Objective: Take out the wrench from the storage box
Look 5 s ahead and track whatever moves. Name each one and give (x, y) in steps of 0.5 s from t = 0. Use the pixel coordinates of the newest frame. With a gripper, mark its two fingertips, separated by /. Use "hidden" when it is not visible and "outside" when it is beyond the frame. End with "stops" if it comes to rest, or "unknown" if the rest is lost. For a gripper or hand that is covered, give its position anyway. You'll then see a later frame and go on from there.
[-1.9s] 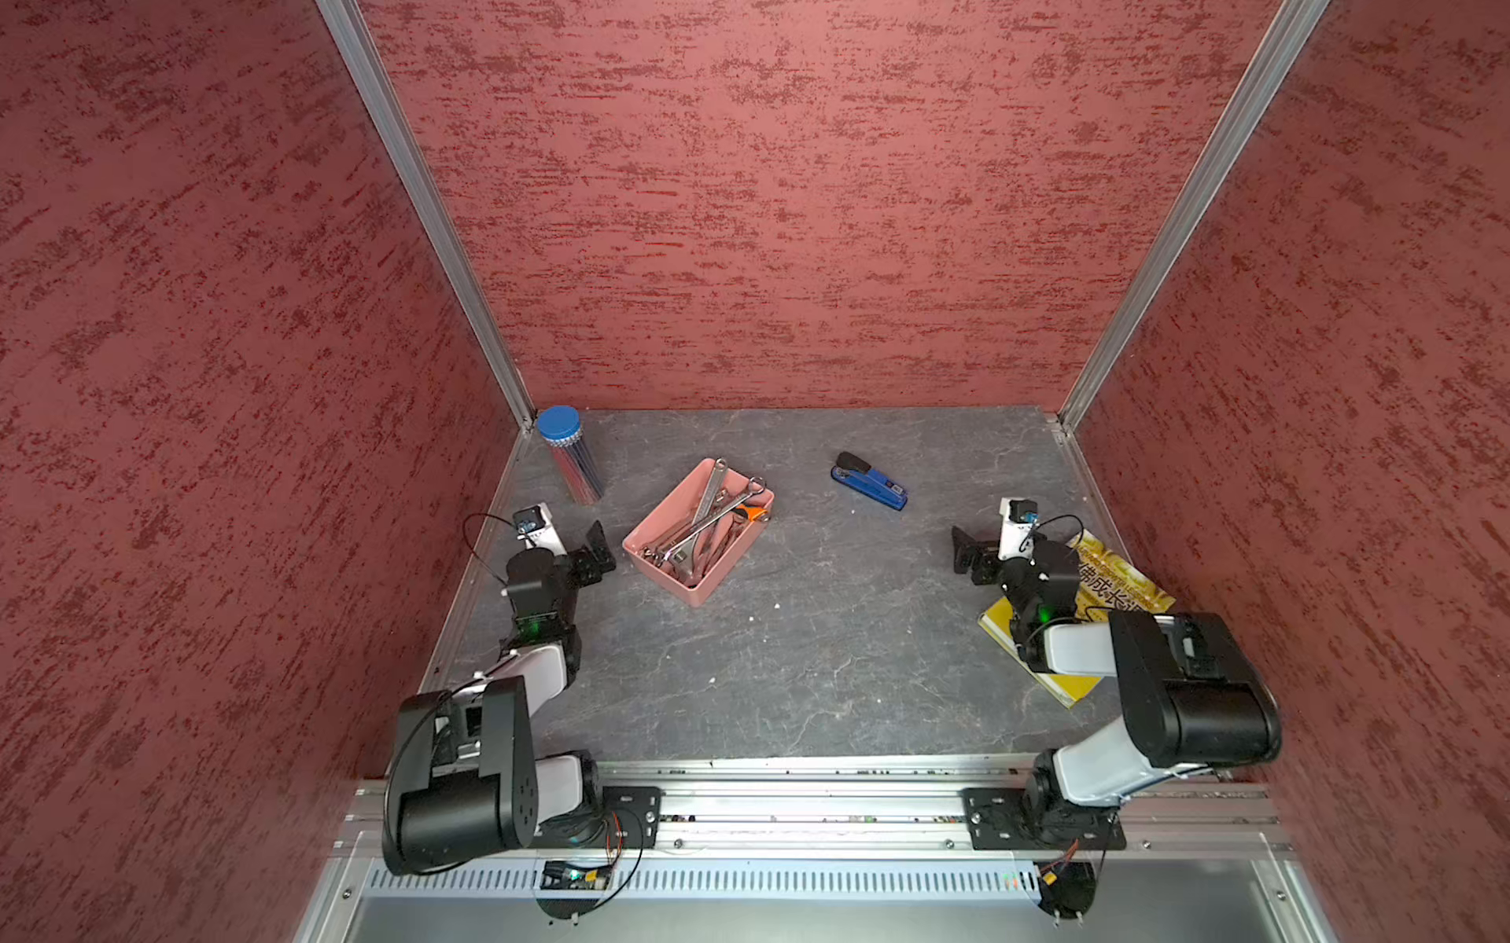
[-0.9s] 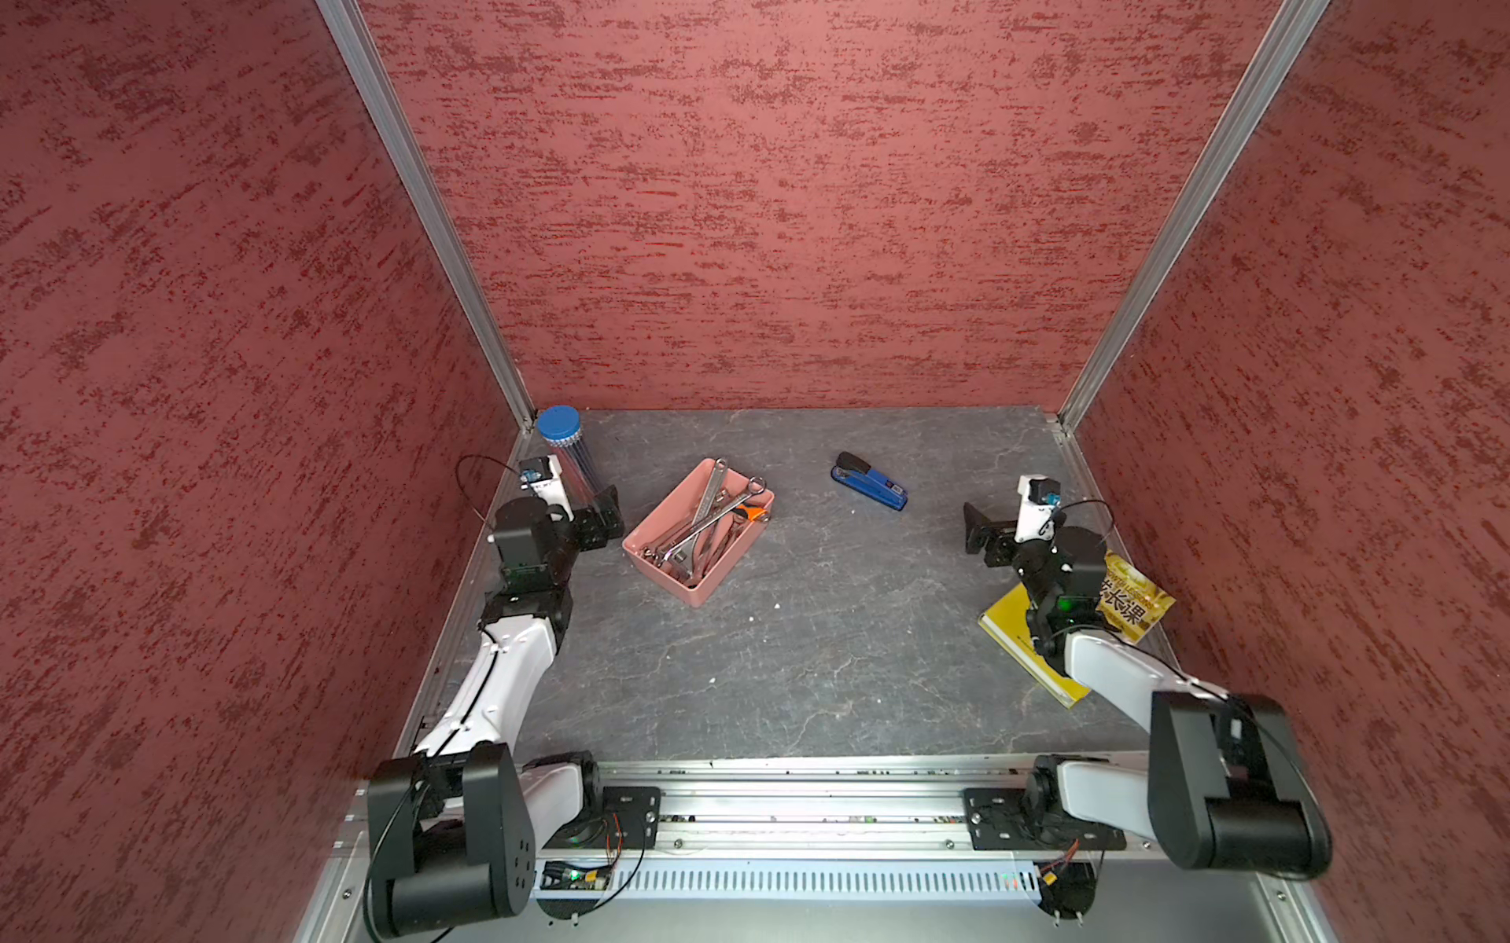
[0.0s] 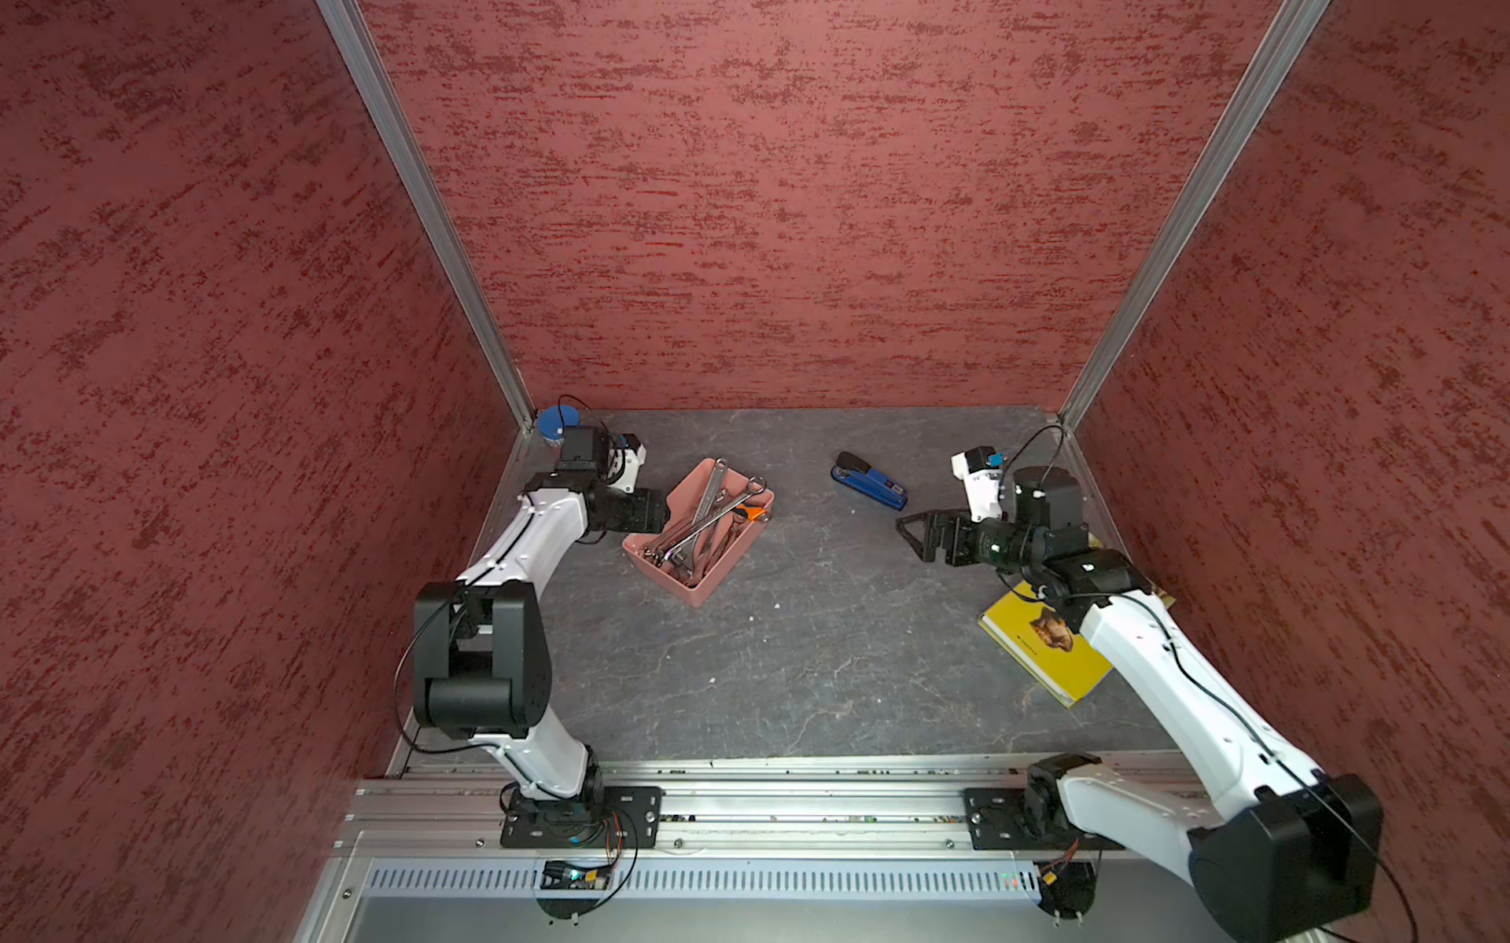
pink storage box: (698, 530) (698, 530) (713, 530) (758, 562) (807, 580) stops
long silver combination wrench: (710, 521) (710, 521) (717, 516) (759, 547) (805, 564) stops
large silver adjustable wrench: (701, 514) (701, 514) (710, 512) (750, 547) (792, 566) stops
orange-handled adjustable wrench: (734, 507) (734, 507) (743, 497) (787, 529) (832, 543) stops
medium silver wrench: (701, 540) (701, 540) (717, 538) (765, 569) (814, 585) stops
small silver wrenches: (715, 545) (715, 545) (734, 542) (784, 573) (831, 590) stops
robot's left gripper: (627, 513)/(669, 515) (652, 510)/(670, 514) (673, 517)/(675, 518) (711, 555)/(713, 555) (763, 584)/(765, 584) (776, 588)/(778, 588) (768, 587)/(772, 587) (746, 567)/(775, 564) (712, 527)/(765, 531) (715, 542)/(765, 547) (719, 541)/(767, 544)
robot's right gripper: (897, 524)/(941, 521) (862, 550)/(906, 545) (859, 552)/(904, 548) (864, 542)/(912, 539) (872, 549)/(923, 549) (876, 553)/(927, 554) (863, 554)/(914, 564) (838, 542)/(890, 555) (812, 561)/(844, 569) (806, 559)/(826, 564) (806, 553)/(823, 558)

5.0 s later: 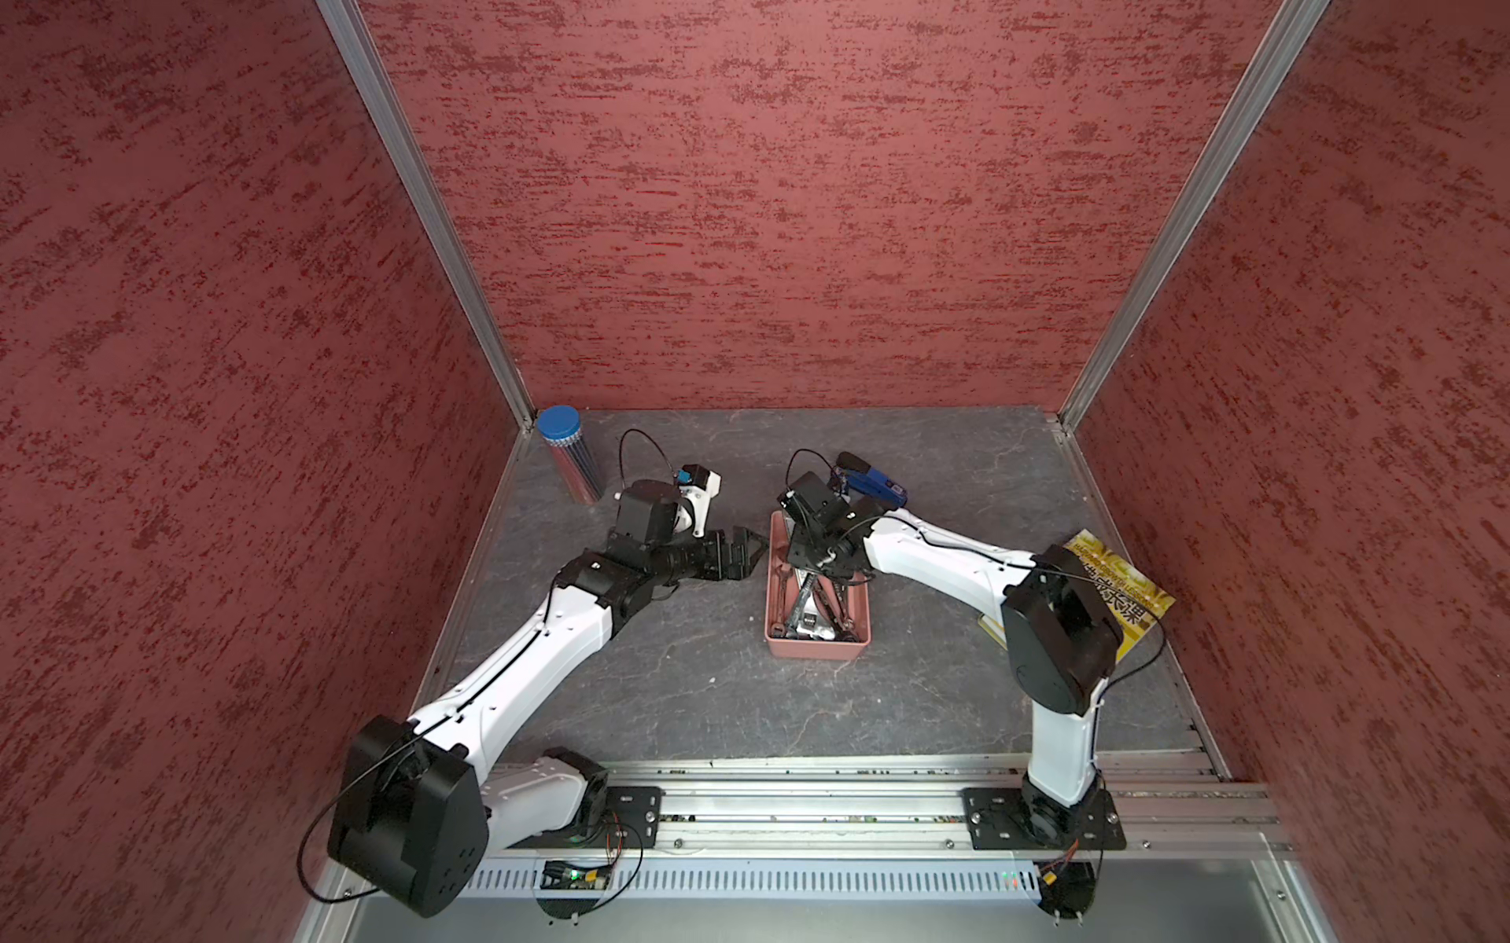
long silver combination wrench: (814, 568) (814, 568) (814, 569) (816, 570) (823, 566) (886, 562) (916, 572) (897, 580) stops
robot's right gripper: (805, 553)/(822, 558) (816, 557)/(834, 563) (815, 561)/(828, 567) (817, 559)/(819, 560) (822, 544)/(824, 544) (888, 497)/(890, 498) (908, 556)/(910, 556) (889, 563)/(891, 563) (881, 567)/(884, 567) (880, 561)/(889, 562) (893, 560)/(904, 562)

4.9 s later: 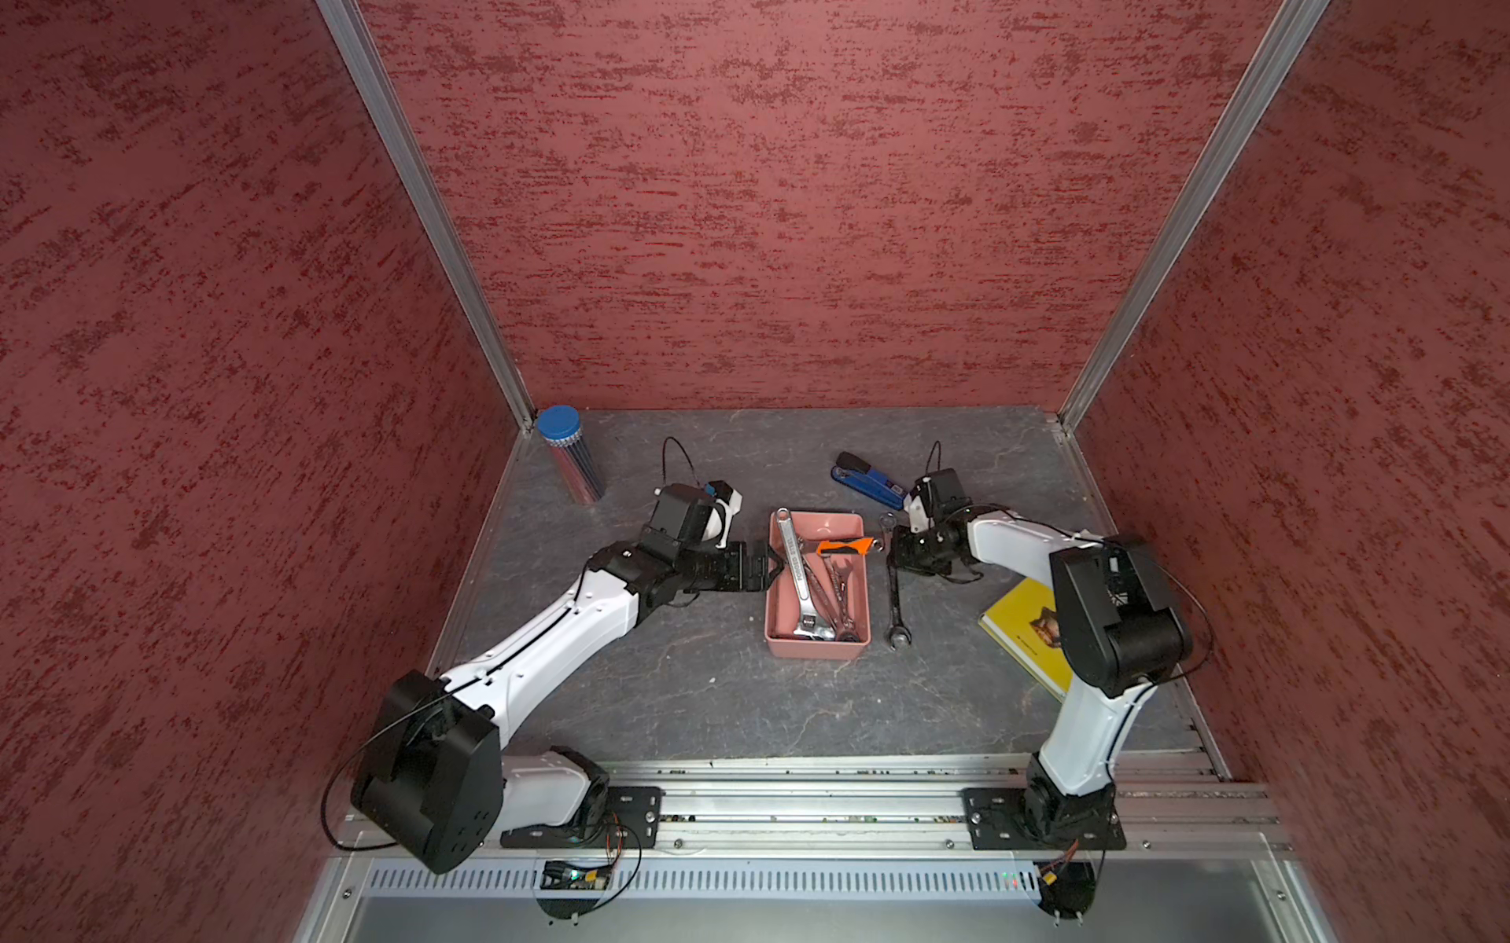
large silver adjustable wrench: (797, 573) (797, 573) (797, 573) (797, 573) (798, 573) (799, 570) (801, 568) (875, 553) (946, 562) (937, 572) (929, 577)
robot's left gripper: (733, 566)/(783, 566) (732, 567)/(782, 566) (723, 557)/(773, 555) (720, 562)/(769, 558) (717, 569)/(766, 565) (718, 567)/(767, 563) (720, 568)/(768, 564) (735, 564)/(783, 561) (764, 558)/(812, 557) stops
robot's right gripper: (890, 560)/(901, 562) (898, 523)/(914, 527) (809, 555)/(834, 556) (783, 571)/(807, 571) (788, 576)/(802, 575) (789, 572)/(800, 571) (795, 559)/(798, 559) (841, 524)/(844, 524) (938, 549)/(941, 550) (927, 567)/(929, 567) (918, 570)/(921, 570)

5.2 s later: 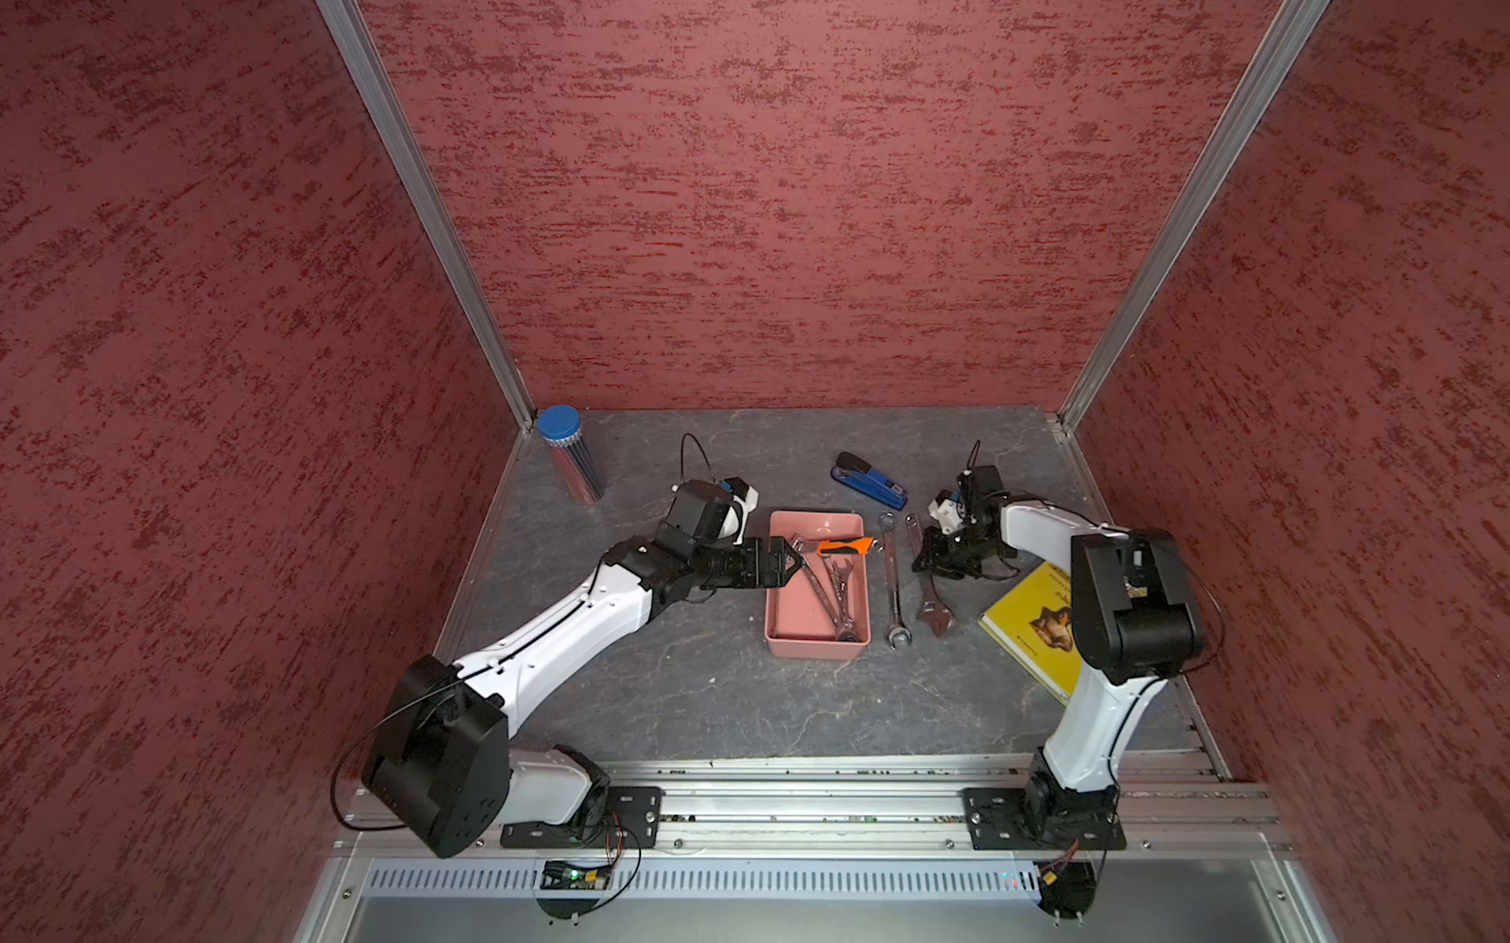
orange-handled adjustable wrench: (838, 547) (838, 547) (838, 547) (838, 547) (837, 547) (836, 548) (835, 549) (840, 546) (861, 540) (979, 547) (965, 573)
robot's left gripper: (751, 565)/(801, 563) (747, 563)/(797, 560) (746, 562)/(795, 559) (725, 552)/(775, 548) (721, 554)/(770, 550) (709, 561)/(758, 556) (708, 566)/(756, 561) (712, 567)/(760, 561) (723, 563)/(769, 557) (745, 556)/(791, 553) (747, 556)/(793, 553)
robot's right gripper: (916, 568)/(923, 570) (918, 567)/(929, 570) (930, 538)/(950, 543) (847, 522)/(874, 510) (822, 547)/(836, 523) (826, 556)/(837, 533) (830, 558)/(836, 544) (829, 556)/(835, 543) (854, 545)/(861, 532) (963, 549)/(978, 547) (951, 576)/(965, 579)

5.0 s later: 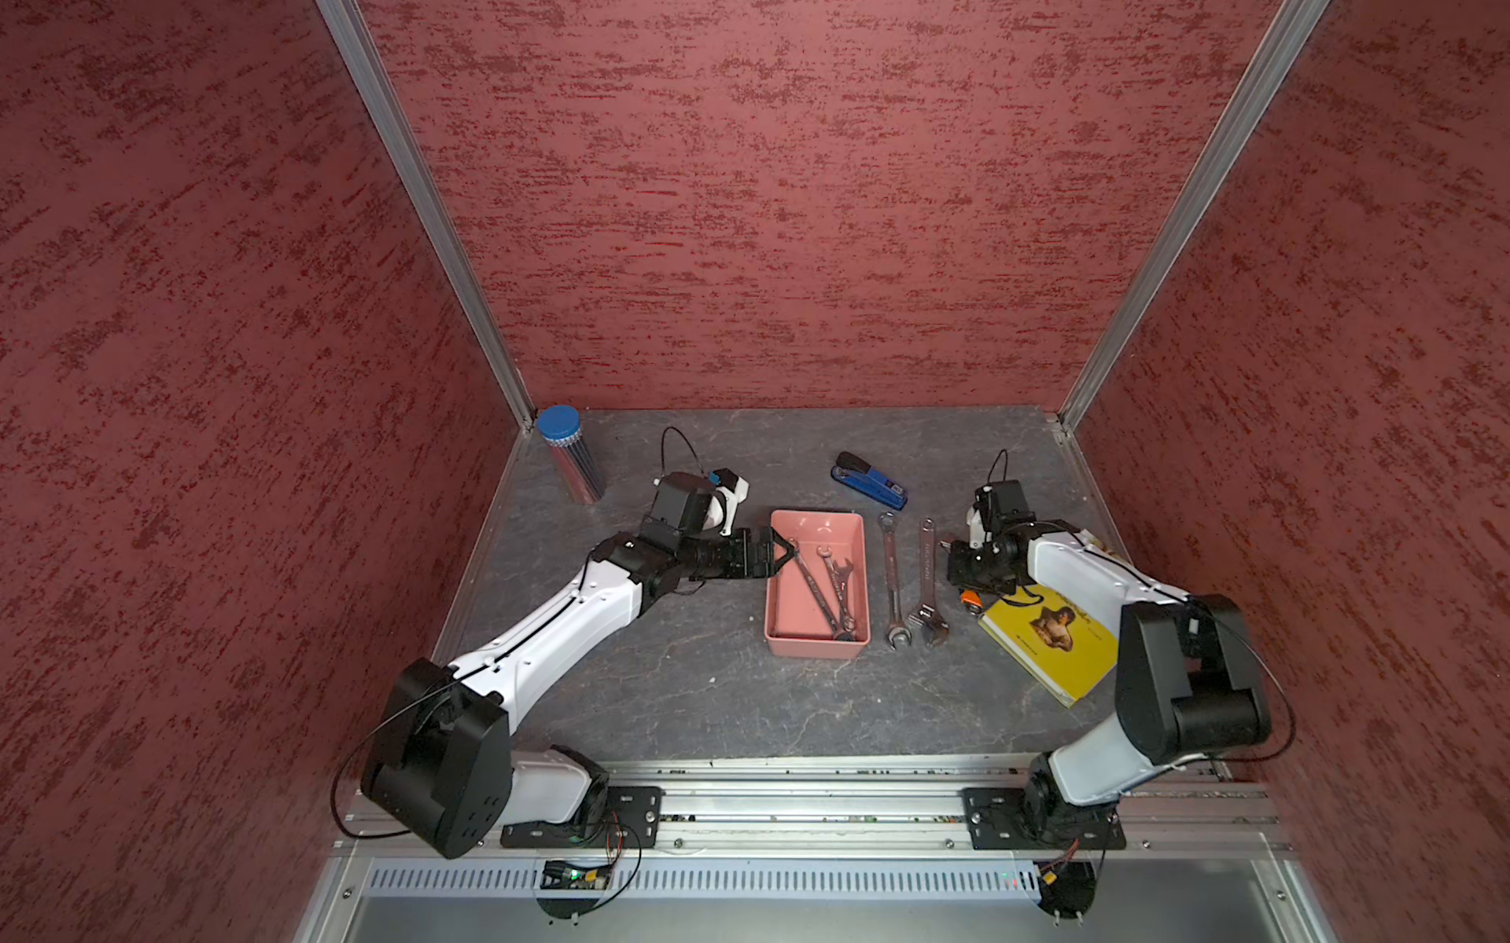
robot's left gripper: (747, 556)/(793, 553) (745, 558)/(792, 555) (747, 561)/(794, 557) (749, 564)/(796, 561) (764, 547)/(815, 545) (801, 572)/(855, 566) (796, 578)/(833, 569) (801, 584)/(826, 578) (806, 589)/(822, 586) stops
robot's right gripper: (951, 576)/(965, 579) (948, 574)/(962, 577) (948, 577)/(968, 581) (947, 575)/(969, 578) (937, 508)/(970, 513) (924, 531)/(962, 538) (926, 541)/(971, 550) (929, 542)/(974, 552) (924, 548)/(967, 561) stops

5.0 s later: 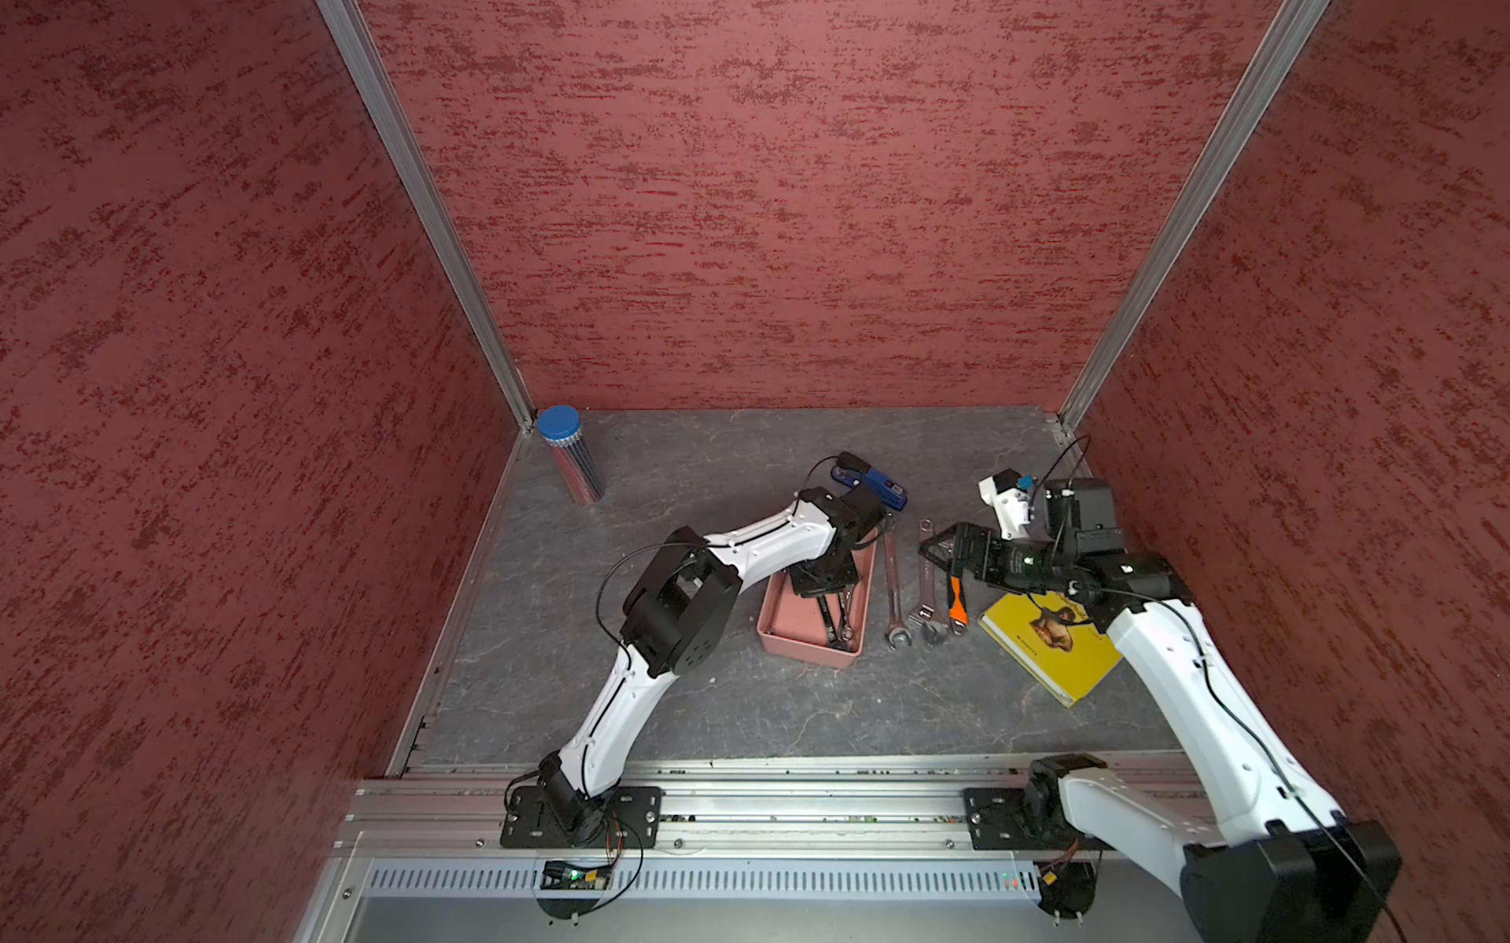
medium silver wrench: (821, 596) (823, 596) (823, 595) (823, 590) (797, 588) (746, 613) (734, 624) stops
robot's left gripper: (815, 592)/(824, 590) (821, 584)/(829, 582) (818, 580)/(827, 579) (818, 559)/(826, 558) (794, 548)/(803, 547) (726, 583)/(735, 582) (719, 597)/(727, 596) (725, 603)/(734, 603) (726, 602)/(734, 602) (721, 580)/(742, 581) (793, 570)/(815, 572)

